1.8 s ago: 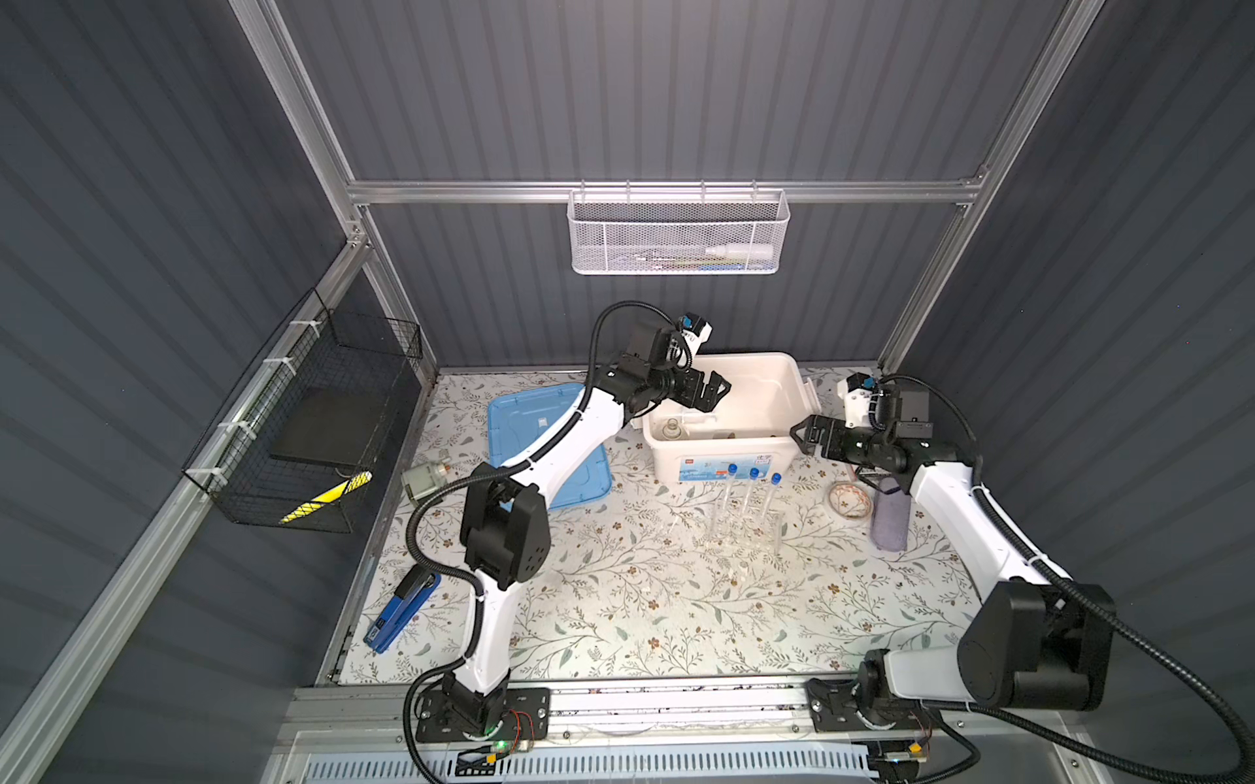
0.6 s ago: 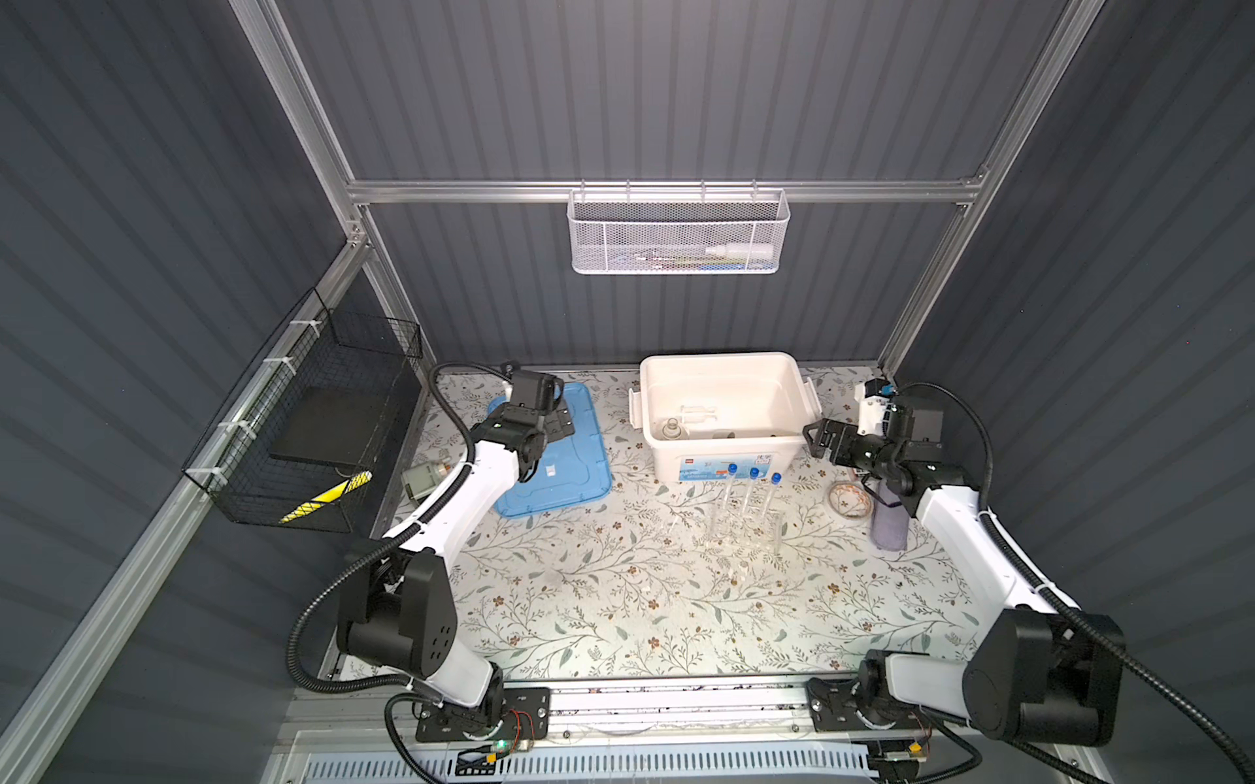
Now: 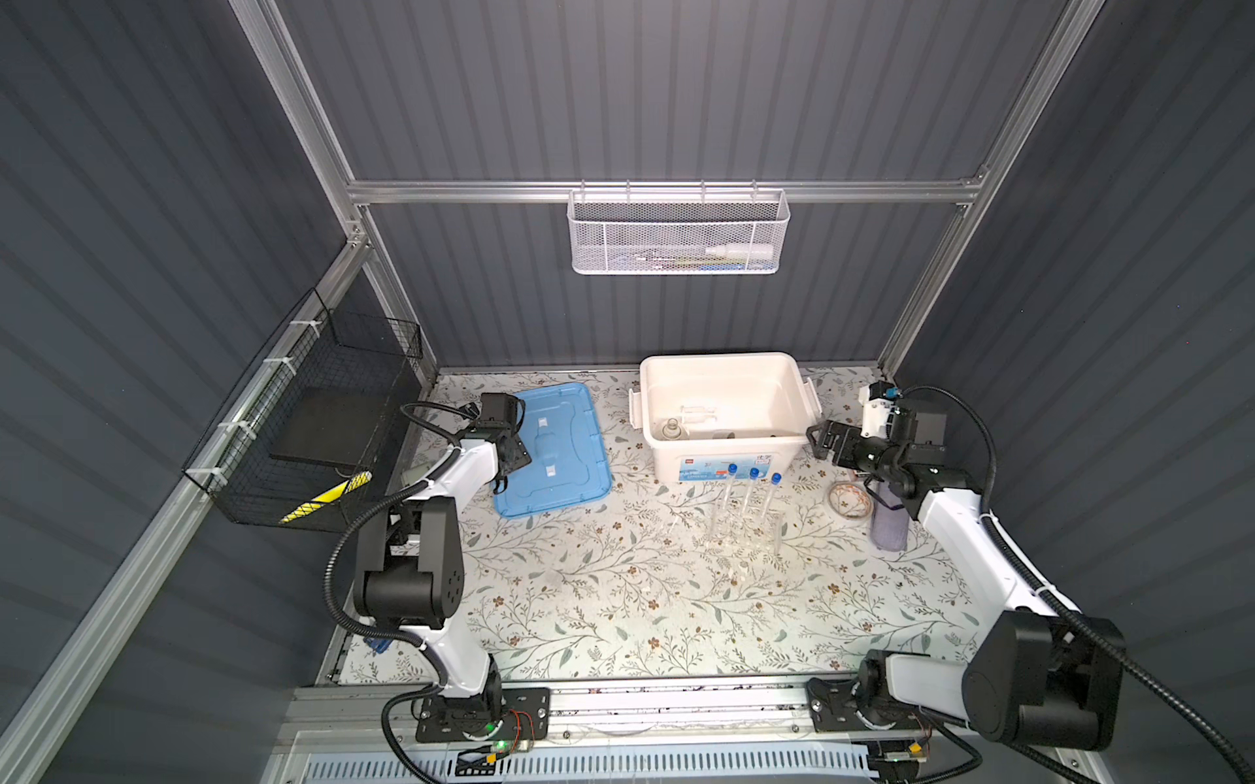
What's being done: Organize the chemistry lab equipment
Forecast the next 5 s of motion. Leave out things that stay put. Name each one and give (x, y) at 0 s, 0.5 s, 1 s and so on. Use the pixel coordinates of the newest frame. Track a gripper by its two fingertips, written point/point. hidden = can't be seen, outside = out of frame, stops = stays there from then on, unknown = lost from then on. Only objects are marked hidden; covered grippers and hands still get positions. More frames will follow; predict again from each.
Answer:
blue plastic lid: (549, 449) (552, 448) (554, 447) (556, 444) (557, 439) (548, 424) (539, 407) (532, 387) (586, 378) (640, 374) (672, 373)
left gripper: (527, 463)/(522, 455) (523, 467)/(518, 460) (519, 471)/(515, 465) (518, 469)/(514, 464) (520, 465)/(516, 459) (511, 459)/(507, 453) (502, 452)/(498, 446) (494, 440)/(490, 434) (531, 428)/(528, 422) (575, 416)/(575, 410) (607, 408)/(607, 402)
right gripper: (806, 429)/(814, 447) (807, 430)/(815, 447) (808, 431)/(815, 447) (805, 430)/(814, 446) (800, 429)/(810, 445) (783, 424)/(796, 437) (764, 417)/(779, 429) (743, 408)/(754, 417) (736, 400)/(746, 410) (733, 396)/(743, 405) (731, 391)/(741, 401)

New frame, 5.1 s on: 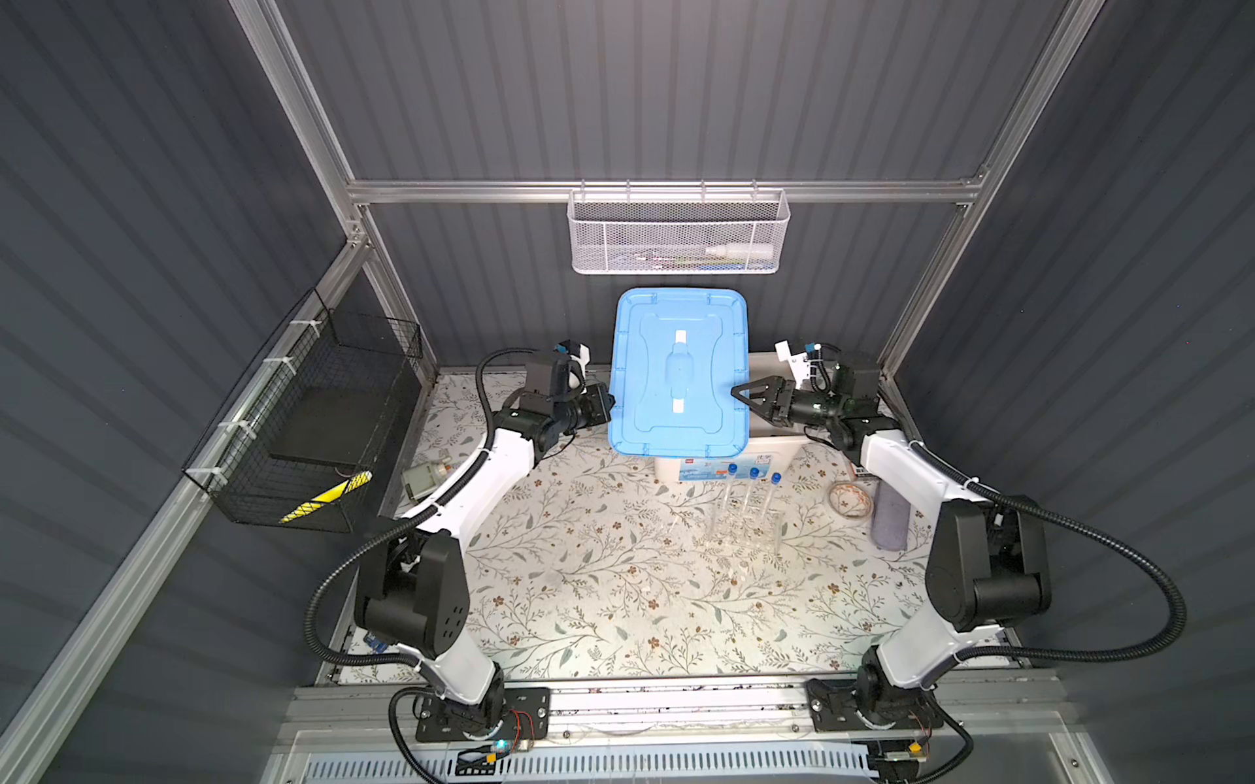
blue plastic lid: (678, 372) (692, 365) (700, 365) (712, 355) (740, 344) (757, 338) (735, 341) (724, 363) (720, 373) stops
left gripper: (614, 406)/(614, 400) (630, 396)/(627, 392) (637, 396)/(635, 390) (645, 388)/(643, 379) (636, 392)/(635, 376) (630, 394)/(630, 375) (629, 384)/(627, 364) (614, 344)/(613, 326) (631, 348)/(626, 331) (652, 356)/(643, 349) (656, 368)/(648, 364)
right gripper: (731, 390)/(741, 400) (733, 388)/(743, 398) (735, 386)/(745, 396) (751, 380)/(759, 388) (777, 377)/(783, 385) (791, 370)/(799, 378) (761, 379)/(768, 376) (758, 389)/(759, 396) (754, 396)/(754, 406) stops

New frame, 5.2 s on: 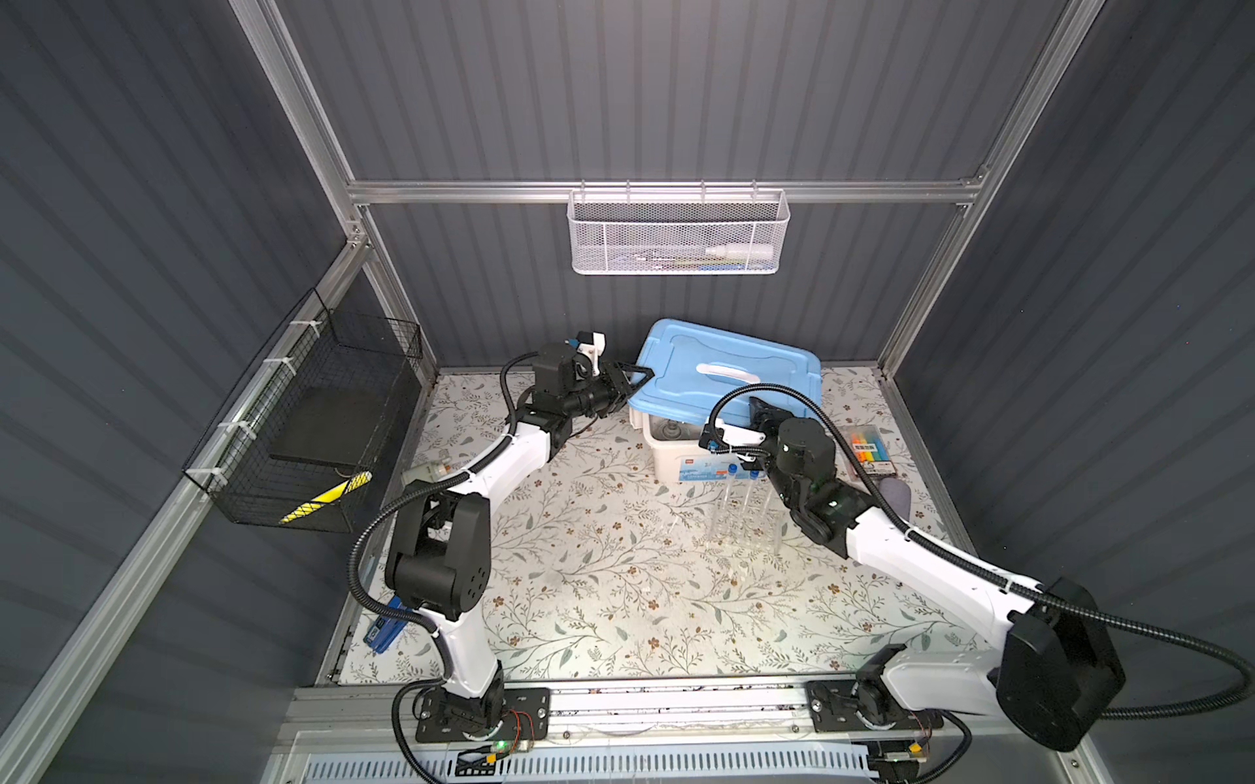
left gripper: (655, 374)/(649, 370) (658, 380)/(652, 376) (657, 382)/(652, 378) (658, 384)/(652, 380) (663, 388)/(657, 386) (665, 393)/(659, 391) (662, 397)/(656, 394) (658, 400)/(652, 397) stops
right gripper: (751, 400)/(751, 410) (762, 412)/(759, 435) (763, 440)/(762, 459) (767, 447)/(771, 462) (774, 445)/(782, 459) (775, 443)/(783, 457) (774, 442)/(781, 456) (773, 440)/(780, 454) (773, 438)/(780, 453) (776, 433)/(784, 448) (791, 420)/(799, 432)

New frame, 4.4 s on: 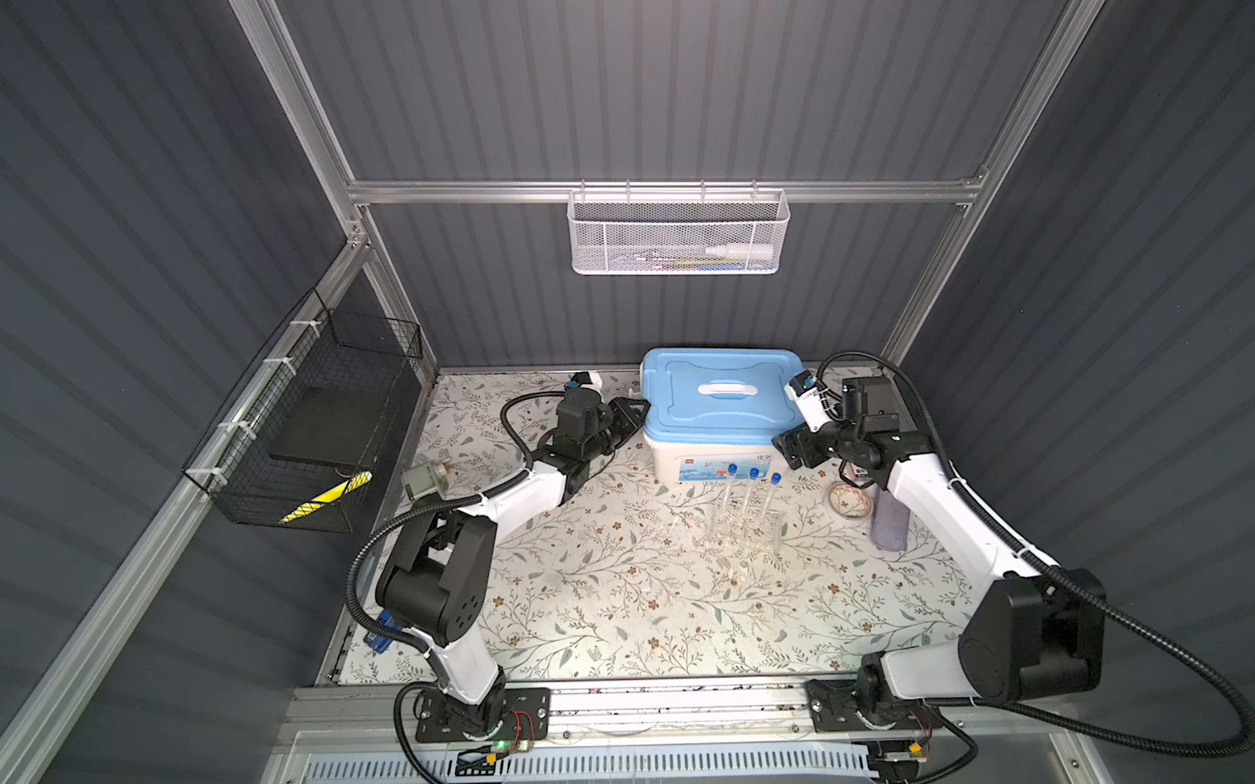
right gripper: (773, 437)/(780, 453) (787, 423)/(795, 436) (802, 410)/(810, 420) (797, 407)/(805, 416) (789, 404)/(797, 412) (793, 399)/(801, 408) stops

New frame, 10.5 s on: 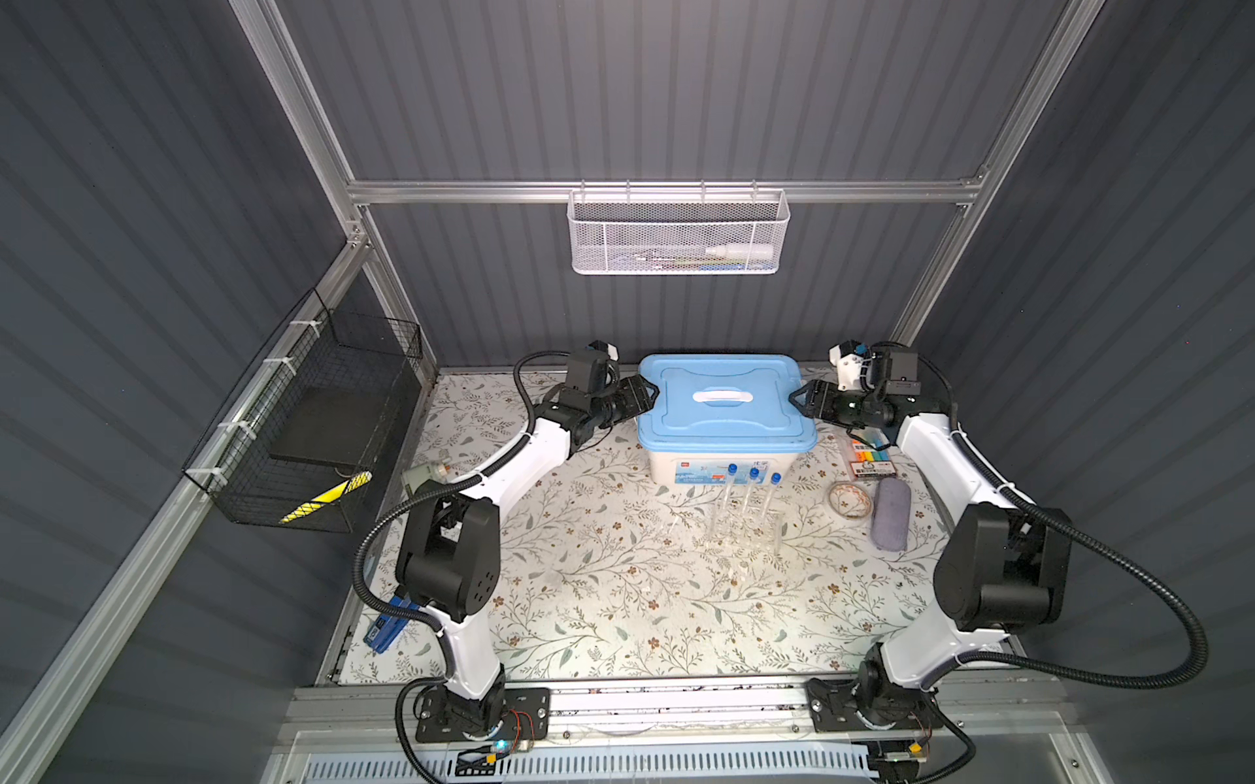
left gripper: (659, 390)/(653, 382) (661, 390)/(655, 382) (661, 390)/(655, 382) (661, 390)/(655, 382) (659, 390)/(653, 382) (669, 388)/(661, 374) (577, 421)/(563, 394) (557, 470)/(547, 444) (555, 483)/(546, 459) (554, 488)/(551, 462) (552, 506)/(551, 480)
right gripper: (788, 394)/(794, 404) (788, 394)/(794, 404) (788, 394)/(794, 404) (788, 394)/(794, 404) (782, 394)/(788, 404) (798, 388)/(808, 402) (845, 445)/(843, 468) (835, 472)/(829, 498) (831, 467)/(824, 497) (820, 463)/(816, 494) (820, 463)/(816, 494)

